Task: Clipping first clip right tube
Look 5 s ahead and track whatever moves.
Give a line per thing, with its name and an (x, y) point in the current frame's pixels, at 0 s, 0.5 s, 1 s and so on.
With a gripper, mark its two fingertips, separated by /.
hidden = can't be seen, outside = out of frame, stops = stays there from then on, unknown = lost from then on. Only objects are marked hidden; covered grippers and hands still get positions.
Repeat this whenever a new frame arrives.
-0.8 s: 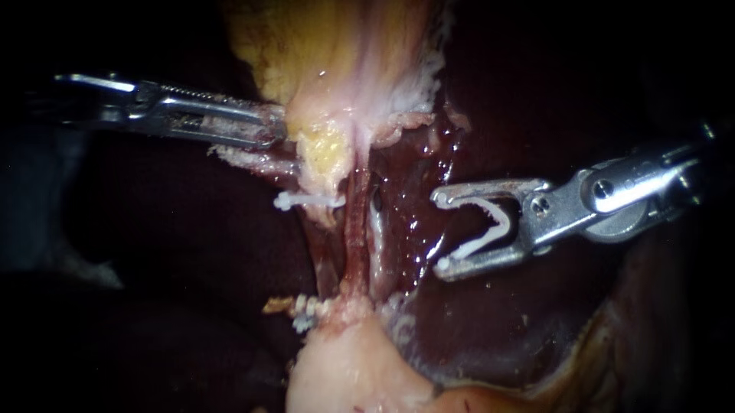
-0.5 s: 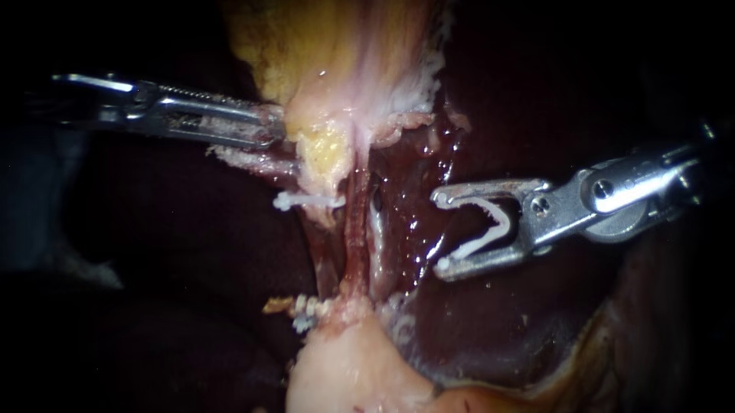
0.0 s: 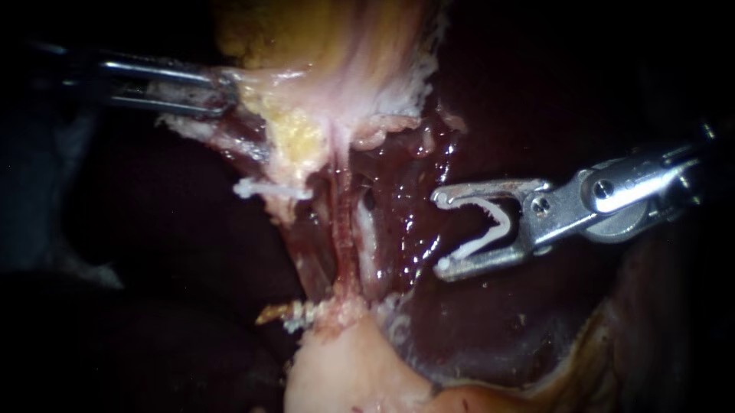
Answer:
white surgical clip: (475, 229) (475, 229) (436, 240) (396, 250) (361, 260) (348, 272) (335, 283) (323, 294) (320, 302) (315, 307) (312, 306)
yellow gallbladder: (322, 76) (304, 70) stops
thin red tissue tube: (342, 224) (322, 218) (322, 218) (323, 219) (324, 220) (322, 222) (320, 224) (319, 227) (316, 230) stops
left gripper: (258, 91)/(256, 106) (219, 67)/(216, 84) (221, 68)/(218, 85) (223, 69)/(220, 86) stops
right gripper: (433, 196)/(438, 273) (433, 197)/(438, 274) (398, 209)/(398, 282) (363, 221)/(359, 291) (332, 233)/(325, 299) (315, 247)/(312, 310) (297, 261)/(299, 322) (282, 274)/(287, 332) (277, 283)/(282, 342) (272, 292)/(277, 343) (269, 298)/(273, 333)

